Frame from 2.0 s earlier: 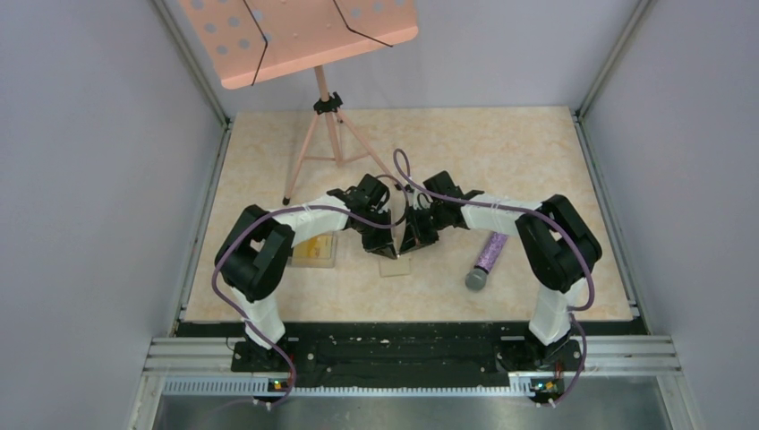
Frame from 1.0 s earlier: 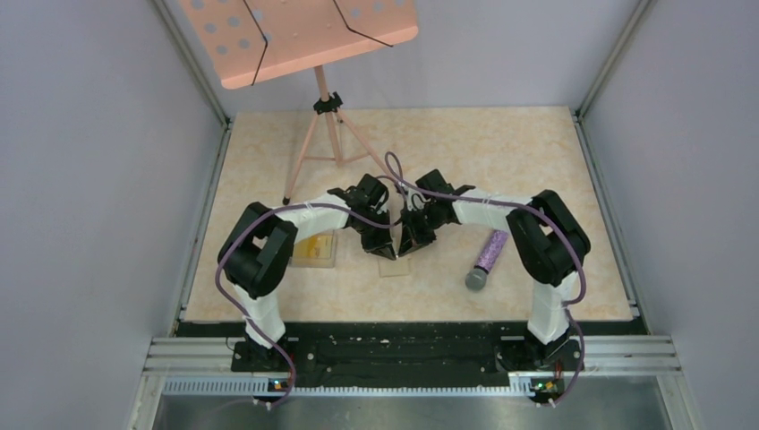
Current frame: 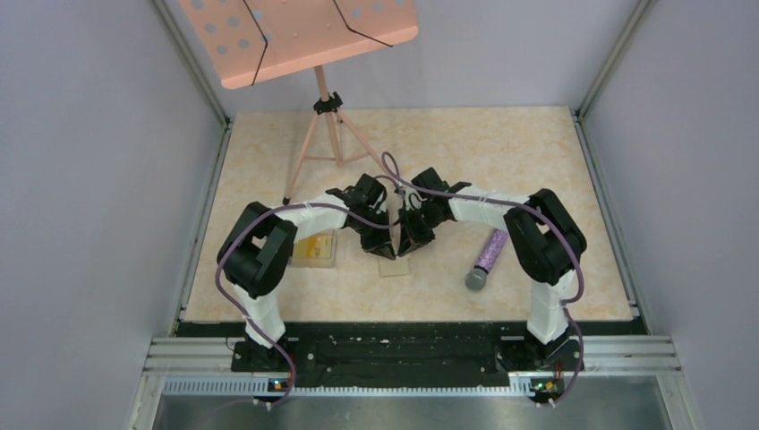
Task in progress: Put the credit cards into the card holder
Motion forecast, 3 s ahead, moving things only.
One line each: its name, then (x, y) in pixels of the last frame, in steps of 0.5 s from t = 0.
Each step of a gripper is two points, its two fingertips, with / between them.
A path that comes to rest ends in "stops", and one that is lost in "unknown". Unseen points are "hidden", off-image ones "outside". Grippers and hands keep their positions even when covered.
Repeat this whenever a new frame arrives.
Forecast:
robot's left gripper: (394, 256)/(394, 256) (387, 227)/(409, 221) (363, 216)/(383, 204) (328, 208)/(344, 191) (296, 202)/(318, 190) (272, 214)/(301, 210) (267, 206)/(298, 205)
robot's right gripper: (400, 255)/(400, 255) (406, 224)/(422, 225) (423, 202)/(443, 209) (450, 195)/(470, 207) (478, 186)/(507, 193) (501, 226)/(534, 229) (521, 202)/(554, 210)

